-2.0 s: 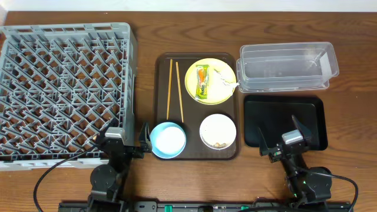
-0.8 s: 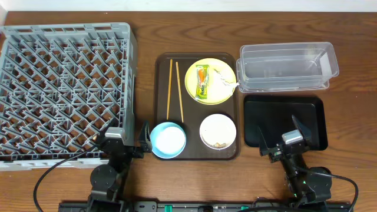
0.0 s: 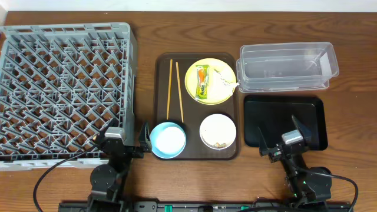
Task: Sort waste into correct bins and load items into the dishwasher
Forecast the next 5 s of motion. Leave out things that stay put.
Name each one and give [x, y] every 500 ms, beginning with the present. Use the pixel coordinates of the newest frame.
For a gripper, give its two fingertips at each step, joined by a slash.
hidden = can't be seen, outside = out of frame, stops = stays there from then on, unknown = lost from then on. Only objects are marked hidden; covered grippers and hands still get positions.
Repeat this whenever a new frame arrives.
crumpled white napkin: [225, 81] [225, 81] [225, 81] [225, 81] hidden hidden [223, 79] hidden [265, 49] [254, 72] [254, 72]
left gripper: [114, 118]/[146, 122] [117, 115]/[149, 121] [115, 105]/[149, 114] [138, 112]/[158, 111] [148, 118]/[163, 114] [150, 123]/[166, 120] stops
right gripper: [259, 128]/[293, 115] [252, 132]/[283, 115] [256, 128]/[291, 110] [257, 126]/[269, 109] [242, 113]/[244, 96] [218, 93]/[216, 74] [219, 84]/[217, 77] [223, 80]/[221, 74] [256, 57]/[256, 49] [217, 79]/[219, 66] [198, 85]/[206, 80]

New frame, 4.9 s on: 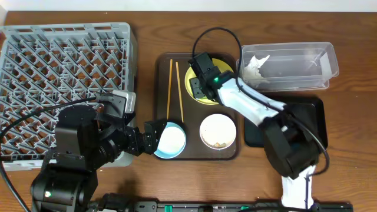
yellow-green snack wrapper: hidden [210, 75] [251, 58] [253, 62] [258, 66] [265, 68] [268, 68] hidden [268, 68] stops
white bowl: [218, 131] [218, 131] [218, 131] [218, 131] [218, 131] [218, 131] [218, 131] [218, 131] [218, 131] [223, 128] [243, 127]
rice and food scraps: [218, 133] [218, 133] [218, 133] [218, 133] [218, 133] [218, 133] [218, 133] [218, 133] [218, 132] [223, 129] [244, 129]
right gripper: [196, 86]/[206, 81] [205, 81]/[210, 77] [249, 64]/[252, 60] [247, 66]/[251, 62] [248, 68]/[252, 63] [255, 67]/[259, 58] [256, 70]/[259, 52] [234, 96]/[236, 77] [199, 132]/[204, 122] [204, 132]/[209, 128] [227, 127]/[233, 124]

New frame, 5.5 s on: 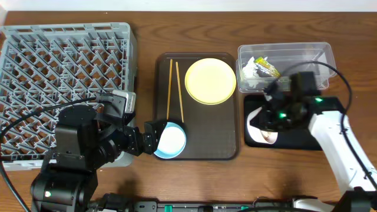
white bowl: [263, 125] [273, 121] [273, 115] [272, 115] [270, 112] [270, 112] [270, 111] [262, 109] [232, 103] [220, 111] [212, 126]
rice and food scraps: [266, 128] hidden [280, 128] [279, 130] [278, 129] [278, 128] [278, 128] [278, 127] stops
right gripper: [251, 122]/[257, 120] [268, 118]/[272, 116] [269, 114]/[273, 111] [269, 114]/[273, 112] [268, 112]/[272, 110] [268, 112]/[272, 109] [268, 110]/[272, 108] [259, 110]/[263, 107] [225, 110]/[230, 107] [207, 118]/[212, 115] [198, 127]/[203, 126]

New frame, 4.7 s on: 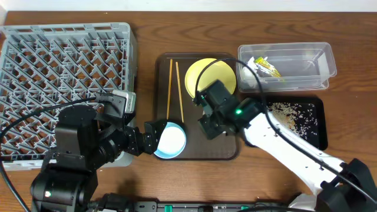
white bowl: [219, 118] [208, 131] [208, 127] stops
white cup: [170, 140] [170, 140] [170, 140] [170, 140] [182, 131] [202, 114] [210, 109] [201, 118] [199, 116] [196, 111] [193, 114]
left gripper: [150, 124]/[166, 121] [150, 124]/[166, 121] [151, 125]/[168, 121] [123, 126]/[138, 122] [126, 124]/[139, 119] [152, 120]/[163, 115] [175, 117]/[180, 110] [194, 114]/[187, 106] [191, 124]/[183, 108] stops
right gripper: [204, 122]/[209, 120] [194, 131]/[200, 130] [219, 113]/[225, 107] [192, 127]/[199, 123] [192, 124]/[198, 121] [212, 108]/[217, 105] [222, 101]/[225, 97] [216, 107]/[217, 102] [216, 104]/[217, 98] [213, 99]/[214, 92] [211, 101]/[211, 95]

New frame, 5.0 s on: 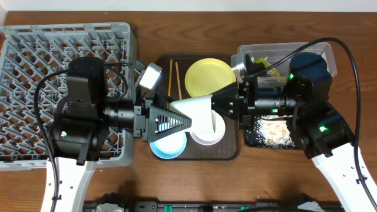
white cup: [193, 114] [194, 113] [192, 111] [179, 110] [172, 108] hidden hidden hidden hidden [109, 145] [109, 145]
left gripper: [191, 122]/[184, 107] [192, 123]/[184, 107] [190, 122]/[183, 107] [180, 117]/[173, 105] [164, 119]/[156, 107] [137, 131]/[131, 116] [110, 143]/[105, 124] [110, 147]/[110, 127] [106, 154]/[117, 131] [96, 154]/[117, 125] [135, 135]/[145, 115]
right gripper: [211, 101]/[211, 95] [212, 105]/[207, 94] [216, 108]/[208, 94] [234, 107]/[231, 95] [244, 109]/[243, 99] [239, 115]/[240, 108] [234, 121]/[237, 117] [234, 121]/[237, 117] [234, 121]/[237, 117] [234, 121]/[237, 117] [233, 113]/[236, 109]

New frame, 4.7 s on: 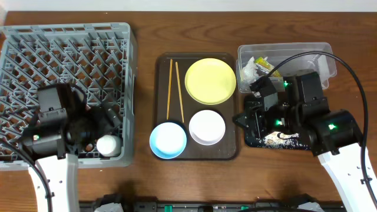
left gripper: [93, 140]/[116, 113] [163, 132]/[165, 117] [165, 133]/[169, 120] [165, 133]/[169, 120] [165, 133]/[169, 120] [165, 133]/[169, 120] [165, 133]/[169, 120] [165, 133]/[169, 120] [166, 131]/[170, 117] [166, 129]/[171, 115] [167, 127]/[171, 113]
right gripper: [233, 120]/[236, 116] [233, 108]/[236, 104] [230, 108]/[233, 104] [230, 114]/[233, 110] [242, 118]/[250, 110] [254, 130]/[277, 117] [264, 138]/[298, 121] [259, 130]/[293, 116] stops

